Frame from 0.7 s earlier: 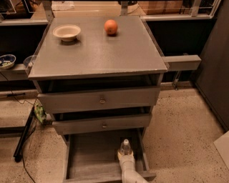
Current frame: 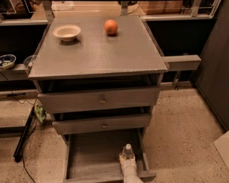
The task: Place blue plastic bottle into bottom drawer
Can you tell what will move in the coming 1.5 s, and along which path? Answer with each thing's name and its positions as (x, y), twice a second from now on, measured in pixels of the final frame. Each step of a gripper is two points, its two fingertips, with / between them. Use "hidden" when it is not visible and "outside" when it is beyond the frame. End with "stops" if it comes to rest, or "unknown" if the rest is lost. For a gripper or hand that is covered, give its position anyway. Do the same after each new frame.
robot gripper: (121, 154)/(133, 154) (121, 154)/(133, 154) (121, 154)/(133, 154) (115, 156)/(140, 156)

